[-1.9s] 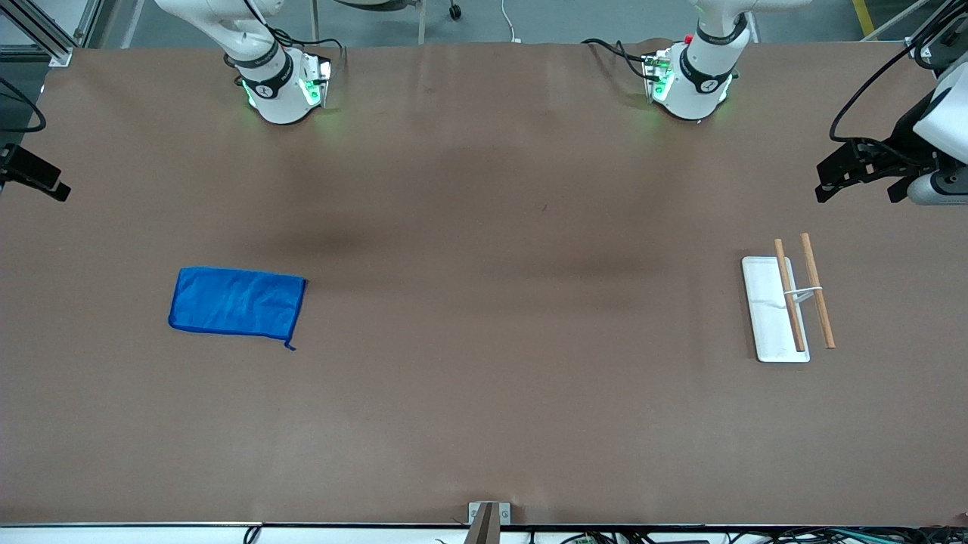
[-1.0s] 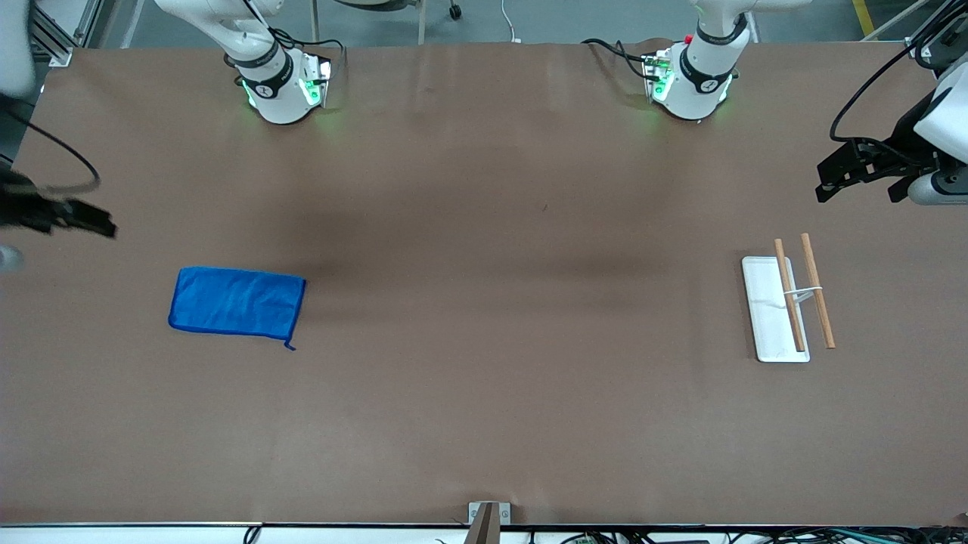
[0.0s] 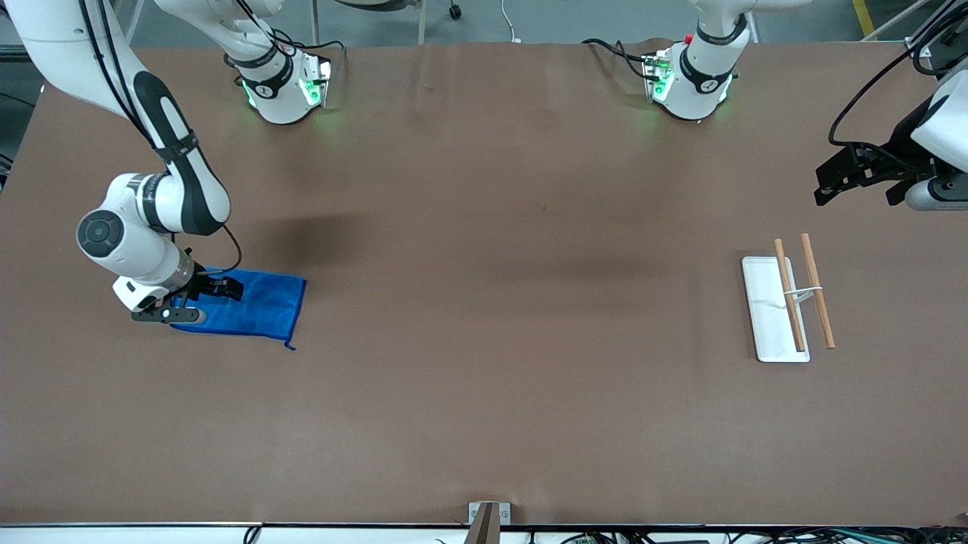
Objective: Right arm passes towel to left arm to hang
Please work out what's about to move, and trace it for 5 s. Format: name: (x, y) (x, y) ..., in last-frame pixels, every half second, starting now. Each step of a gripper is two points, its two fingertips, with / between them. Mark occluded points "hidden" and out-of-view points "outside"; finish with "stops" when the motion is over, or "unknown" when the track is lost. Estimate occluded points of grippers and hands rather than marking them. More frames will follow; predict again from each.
blue towel: (237, 302) (237, 302) (239, 304) (246, 298) (255, 283) (332, 264) (427, 236) (515, 191) (560, 151) (591, 137) (598, 142)
robot's left gripper: (821, 199)/(886, 199) (821, 201)/(886, 201) (820, 201)/(885, 201) (819, 202)/(884, 201) (818, 202)/(883, 202) (814, 200)/(879, 202) (797, 188)/(856, 192) (744, 171)/(792, 190) (698, 152)/(723, 179) (664, 129)/(668, 153) (659, 124)/(646, 145)
robot's right gripper: (197, 296)/(237, 297) (206, 298)/(244, 298) (217, 301)/(243, 301) (224, 289)/(226, 289) (229, 275)/(231, 275) (302, 258)/(304, 258) (416, 236)/(417, 236) (512, 179)/(513, 179) (562, 134)/(562, 133) (596, 119)/(596, 118) (602, 125)/(603, 124)

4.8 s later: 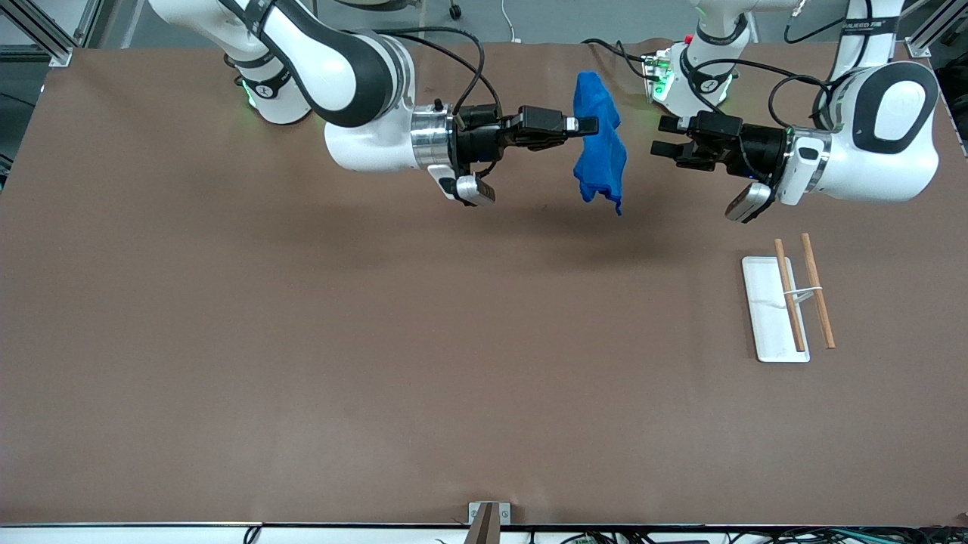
blue towel: (599, 142) (597, 142) (590, 142) (626, 165) (663, 189) (700, 213) (747, 244) (794, 275) (820, 294) (811, 295) (788, 298)
robot's left gripper: (660, 123)/(652, 145) (639, 132)/(624, 149) (607, 145)/(597, 158) (617, 160)/(616, 161) (638, 164)/(638, 164) (690, 182)/(690, 183) (771, 227)/(771, 227) (838, 262)/(839, 262) (897, 275)/(898, 276) (896, 285)/(910, 290) (902, 304)/(948, 313)
robot's right gripper: (602, 125)/(602, 124) (603, 125)/(603, 124) (602, 125)/(603, 125) (602, 126)/(602, 125) (600, 133)/(600, 131) (537, 216)/(548, 205) (426, 283)/(448, 266) (301, 292)/(328, 273) (192, 277)/(233, 264) (84, 241)/(139, 248) outside/(45, 203)

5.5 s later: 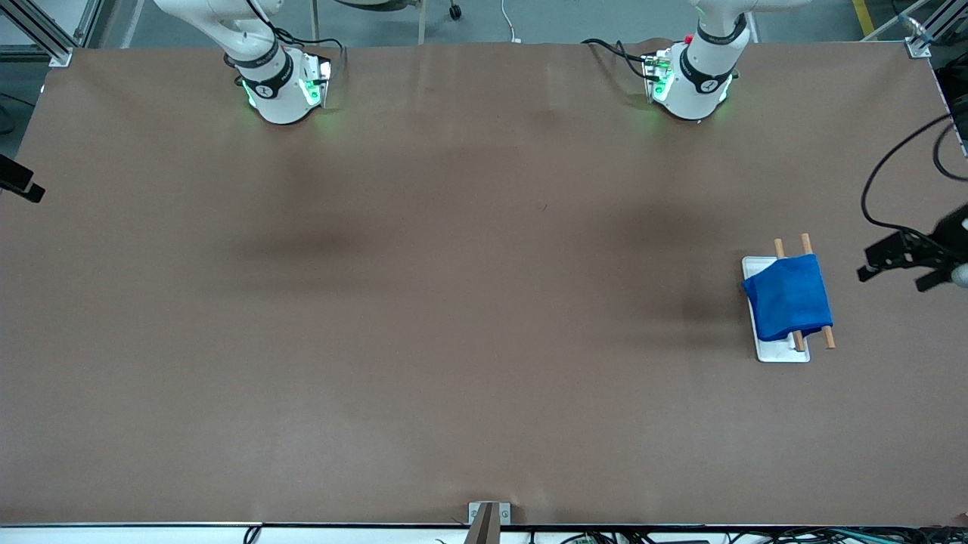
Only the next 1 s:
robot's left gripper: (860, 276)/(913, 284) (808, 229)/(867, 231) (843, 191)/(910, 194)

